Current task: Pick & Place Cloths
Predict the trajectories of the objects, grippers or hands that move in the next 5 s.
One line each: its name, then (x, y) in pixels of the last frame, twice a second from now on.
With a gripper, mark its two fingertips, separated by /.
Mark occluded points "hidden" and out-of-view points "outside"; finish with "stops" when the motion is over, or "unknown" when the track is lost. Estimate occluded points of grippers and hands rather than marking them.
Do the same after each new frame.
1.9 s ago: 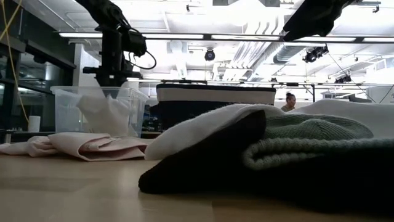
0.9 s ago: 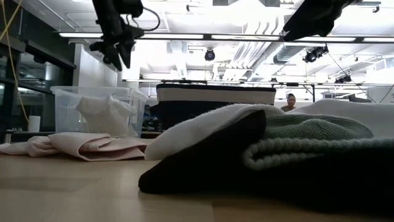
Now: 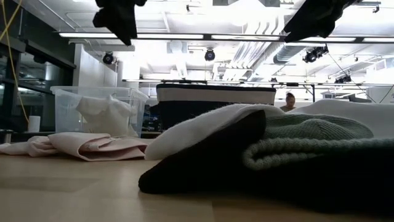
light pink cloth: (80, 147) (80, 147) (80, 147) (80, 147) (80, 147) (85, 138) (113, 69) (144, 35) (134, 54) (118, 66) (100, 81)
robot's left gripper: (130, 47)/(135, 40) (114, 74)/(120, 67) (110, 99)/(104, 95) (101, 123)/(92, 123) (96, 149)/(87, 153) (90, 140)/(90, 140) (116, 35)/(116, 35) (141, 6)/(141, 6) (129, 28)/(129, 28) (114, 39)/(114, 39) (97, 66)/(97, 66)

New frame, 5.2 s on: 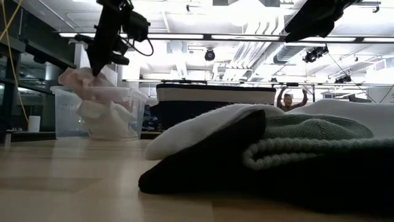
light pink cloth: (94, 88) (100, 99) (100, 101) (96, 106) (94, 109) (93, 111) stops
dark pink cloth: hidden hidden hidden hidden hidden hidden hidden hidden (251, 83) (250, 55) (242, 26)
robot's left gripper: (94, 75)/(94, 75) (105, 91)/(105, 91) (109, 98)/(109, 98) (106, 87)/(112, 90) (121, 60)/(126, 60) (129, 38)/(134, 37) (131, 32)/(136, 31) (131, 33)/(136, 31) (131, 33)/(135, 31) (133, 32)/(137, 30) (157, 21)/(160, 18)
robot's right gripper: (286, 32)/(286, 41) (286, 32)/(286, 41) (286, 32)/(286, 41) (286, 32)/(286, 42) (287, 32)/(287, 42) (284, 85)/(289, 92) (281, 114)/(285, 116) (280, 124)/(283, 122) (264, 86)/(264, 86) outside outside

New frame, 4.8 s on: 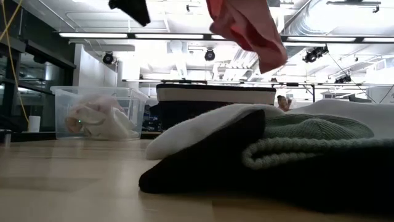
dark pink cloth: (249, 26) (235, 27) (239, 34) (238, 37) (244, 37) (250, 38) (246, 37) (240, 38) (232, 41) (212, 41) (172, 42)
robot's left gripper: (145, 27)/(149, 24) (176, 22)/(179, 19) (201, 28)/(206, 22) (224, 29)/(232, 20) (232, 24)/(242, 14) (237, 18)/(246, 4) (245, 7)/outside (246, 5)/outside (242, 14)/(242, 14) (217, 16)/(217, 16) (173, 21)/(173, 21)
robot's right gripper: outside outside outside outside outside outside outside outside outside outside outside/(246, 7)

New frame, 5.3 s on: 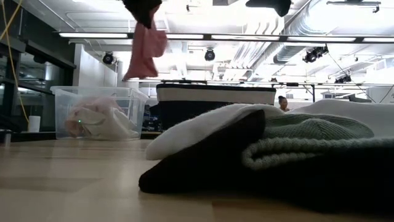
light pink cloth: (91, 115) (91, 115) (89, 118) (87, 121) stops
dark pink cloth: (145, 46) (124, 57) (108, 94) (105, 106) (106, 106) (109, 103) (111, 104) (107, 108) stops
robot's left gripper: (150, 28)/(150, 28) (128, 36)/(128, 36) (113, 73)/(113, 73) (109, 103)/(109, 103) (107, 103)/(113, 104) (108, 88)/(118, 89) (122, 84)/(131, 84) (110, 102)/(113, 103) (112, 89)/(114, 89) (110, 72)/(119, 69) (121, 60)/(128, 56)
robot's right gripper: outside/(247, 6) outside/(247, 5) outside/(249, 9) (248, 4)/(249, 15) (248, 4)/(249, 15) (249, 6)/(250, 17) (249, 6)/(250, 17) (250, 8)/(251, 18) (251, 8)/(251, 19) (257, 10)/(257, 22) (293, 49)/(289, 60)

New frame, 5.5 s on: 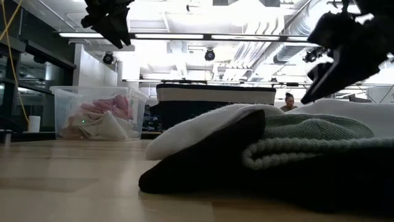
pale pinkish-white cloth: hidden hidden hidden hidden hidden hidden (229, 50) (229, 42) (234, 37) stops
robot's left gripper: (122, 49)/(130, 46) (124, 48)/(131, 45) (124, 49)/(132, 47) (124, 49)/(132, 47) (124, 49)/(132, 47) (125, 49)/(133, 46) (148, 36)/(155, 30) (181, 32)/(186, 25) (216, 23)/(217, 17) (222, 21)/(220, 25) (229, 15)/(228, 21)
robot's right gripper: (311, 98)/(302, 103) (316, 122)/(307, 123) (302, 141)/(295, 139) (296, 158)/(295, 156) (291, 152)/(291, 152) (263, 88)/(263, 88) (240, 15)/(240, 15) outside outside outside outside

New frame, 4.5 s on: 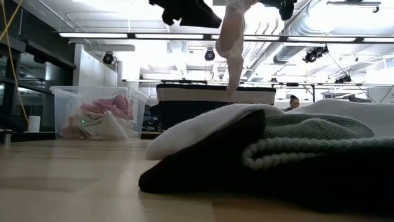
robot's left gripper: (222, 21)/(220, 25) (229, 15)/(228, 21) (237, 4)/(239, 7) (239, 4)/outside (238, 12)/outside (227, 34)/(243, 10) (234, 22)/outside (239, 13)/(244, 3) (241, 8)/(242, 8) (241, 8)/(241, 8) outside

